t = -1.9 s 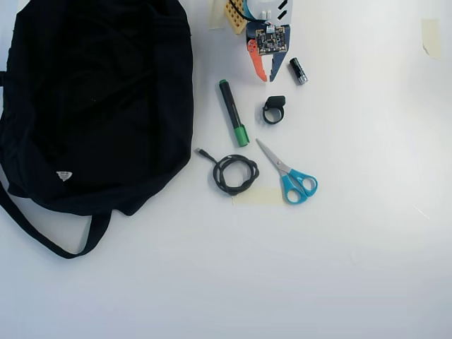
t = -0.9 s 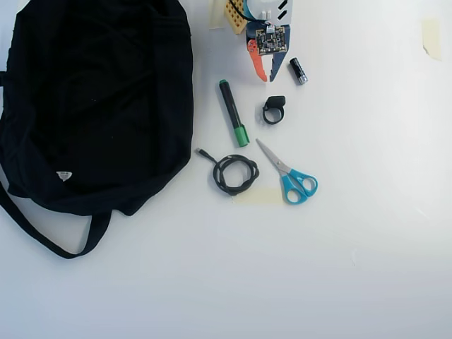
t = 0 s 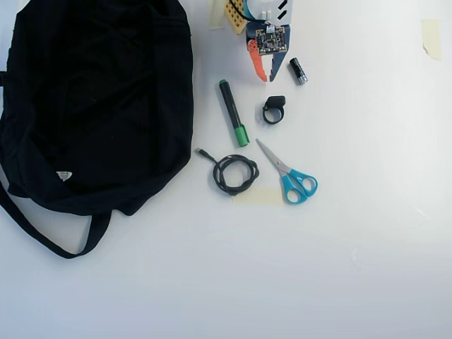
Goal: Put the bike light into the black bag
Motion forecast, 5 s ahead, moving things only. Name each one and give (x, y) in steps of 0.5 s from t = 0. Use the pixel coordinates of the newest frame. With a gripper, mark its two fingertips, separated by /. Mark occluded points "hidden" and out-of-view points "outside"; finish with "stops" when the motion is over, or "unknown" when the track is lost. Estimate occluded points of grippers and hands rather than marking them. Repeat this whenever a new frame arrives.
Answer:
gripper: (270, 78)/(270, 78) (276, 85)/(276, 85) (304, 114)/(304, 114) (302, 164)/(302, 164) (280, 184)/(279, 184) (277, 174)/(277, 174) (276, 138)/(276, 138) (285, 104)/(285, 104) (278, 88)/(278, 88) (276, 93)/(276, 93) (288, 91)/(288, 91)

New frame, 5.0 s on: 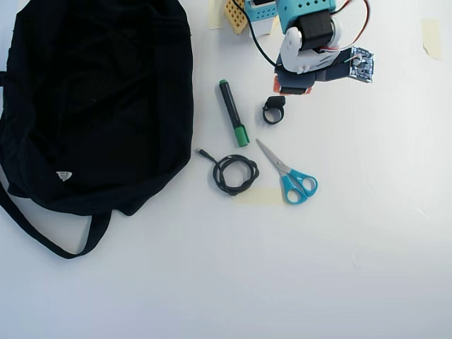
black bike light with ring strap: (274, 109) (274, 109) (274, 109) (274, 109) (274, 110) (273, 111) (273, 112) (273, 112) (272, 104) (272, 100) (273, 100)
gripper: (288, 91)/(288, 91) (287, 94)/(286, 105) (281, 99)/(280, 112) (279, 94)/(277, 113) (278, 95)/(276, 113) (277, 97)/(274, 115) (276, 96)/(274, 114) (275, 95)/(272, 112) (275, 95)/(275, 96) stops

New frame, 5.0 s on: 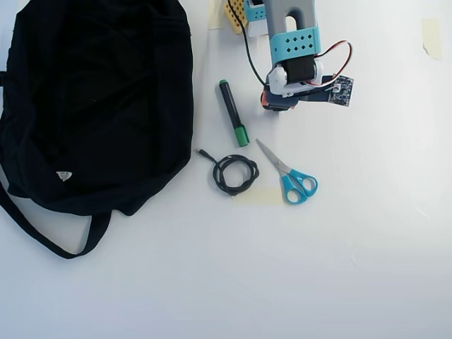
black bike light with ring strap: (273, 100) (272, 100) (275, 102) (272, 103) (268, 103) (250, 97) (205, 82) (149, 64) (96, 47) (78, 66) (74, 70)
gripper: (278, 93)/(278, 93) (278, 93)/(278, 93) (286, 95)/(286, 96) (290, 97)/(290, 97) (288, 96)/(288, 96) (266, 97)/(266, 97) (221, 88)/(221, 88) (162, 74)/(162, 74) (108, 51)/(108, 51) (77, 47)/(73, 45) (139, 73)/(133, 72)

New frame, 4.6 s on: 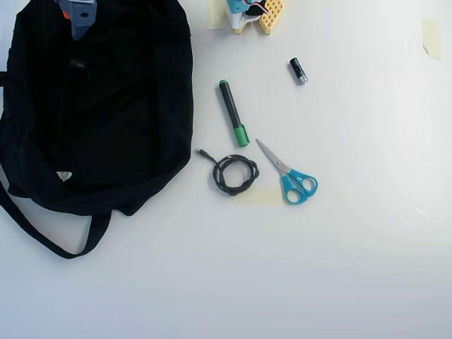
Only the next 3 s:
gripper: (76, 47)/(59, 37) (196, 81)/(196, 81) (267, 83)/(267, 83) (266, 84)/(266, 84) (264, 77)/(264, 77) stops

